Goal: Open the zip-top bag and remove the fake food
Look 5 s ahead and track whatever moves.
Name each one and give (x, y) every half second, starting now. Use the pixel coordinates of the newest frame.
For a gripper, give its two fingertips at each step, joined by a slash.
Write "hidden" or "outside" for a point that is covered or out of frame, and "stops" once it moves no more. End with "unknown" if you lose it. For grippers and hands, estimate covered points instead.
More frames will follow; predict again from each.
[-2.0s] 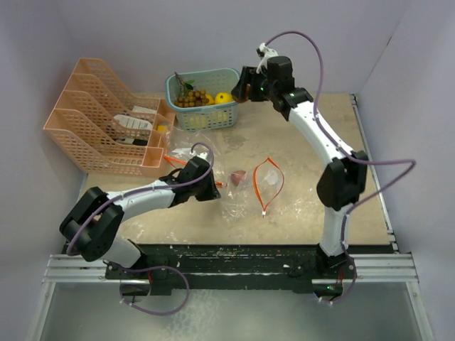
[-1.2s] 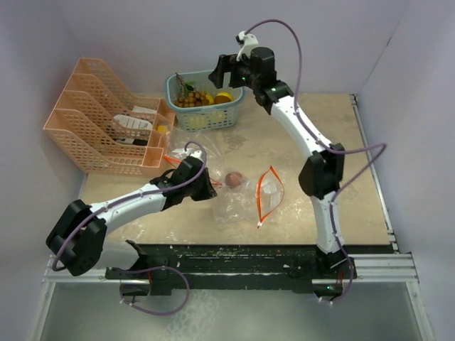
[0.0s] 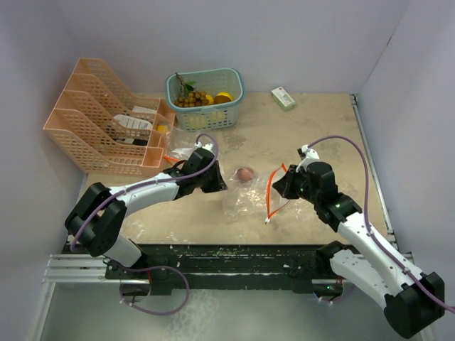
reddish round fake fruit: (245, 175) hidden hidden hidden (246, 177) (245, 174) (246, 172) (248, 170) (251, 176) (255, 183) (257, 188)
robot's left gripper: (226, 188)/(226, 188) (226, 187)/(226, 187) (241, 193)/(241, 193) (245, 166)/(245, 166) (247, 171)/(248, 171) (215, 184)/(237, 182) (225, 169)/(245, 166) (244, 170)/(245, 170) (250, 150)/(250, 150) (249, 156)/(250, 156) (241, 172)/(242, 172)
robot's right gripper: (274, 184)/(274, 184) (270, 188)/(271, 188) (258, 187)/(259, 187) (257, 185)/(261, 186) (254, 186)/(262, 186) (255, 187)/(263, 188) (256, 190)/(263, 190) (256, 191)/(264, 191) (257, 187)/(264, 187) (258, 188)/(265, 187) (253, 190)/(268, 188)

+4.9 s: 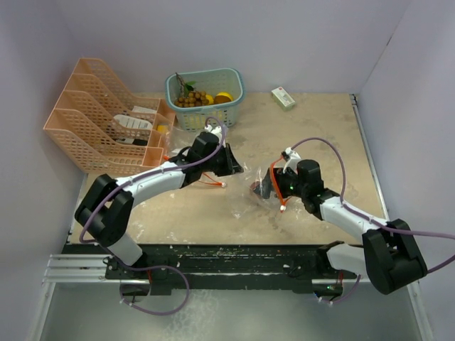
clear zip-top bag with orange zipper: (260, 189) (261, 190) (261, 192) (262, 191) (263, 190) (259, 190) (261, 184) (264, 178) (265, 171) (265, 174) (264, 176)
reddish round fake fruit: (257, 188) (256, 188) (255, 188) (258, 188) (261, 189) (264, 190) hidden hidden (268, 129) (243, 100) (225, 88)
robot's left gripper: (242, 170)/(243, 170) (241, 174)/(242, 173) (241, 178)/(242, 177) (241, 180)/(243, 179) (242, 182)/(243, 181) (230, 183)/(230, 183) (223, 184)/(223, 184) (218, 187)/(232, 178) (218, 186)/(233, 176) (216, 186)/(232, 177) (208, 188)/(225, 181)
robot's right gripper: (254, 189)/(268, 188) (254, 196)/(268, 194) (260, 195)/(263, 195) (253, 190)/(268, 189) (253, 188)/(264, 187) (260, 185)/(273, 185) (267, 160)/(280, 161) (267, 153)/(281, 153) (264, 130)/(277, 130) (237, 90)/(249, 90) (214, 88)/(231, 87)

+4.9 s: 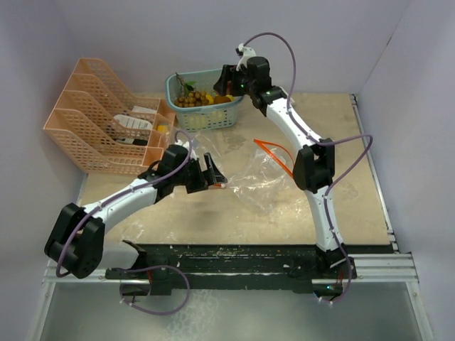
clear zip-top bag with orange zipper: (264, 176) (264, 176) (264, 177) (264, 177) (264, 177) (264, 177) (264, 171) (264, 154) (263, 139) (245, 143) (244, 143)
robot's left gripper: (209, 187)/(226, 180) (203, 186)/(222, 180) (199, 169)/(220, 165) (193, 179)/(214, 171) (196, 177)/(213, 170) (199, 177)/(213, 171) (199, 176)/(215, 170) (200, 176)/(216, 170) (202, 176)/(217, 170) (200, 182)/(216, 176) (202, 181)/(217, 175)
robot's right gripper: (216, 87)/(230, 86) (217, 91)/(237, 89) (252, 110)/(274, 107) (263, 151)/(278, 150) (270, 151)/(270, 151) (265, 151)/(280, 150) (268, 158)/(269, 158) (286, 133)/(286, 133) (266, 116)/(272, 116) (262, 119)/(283, 122) (270, 124)/(292, 128)

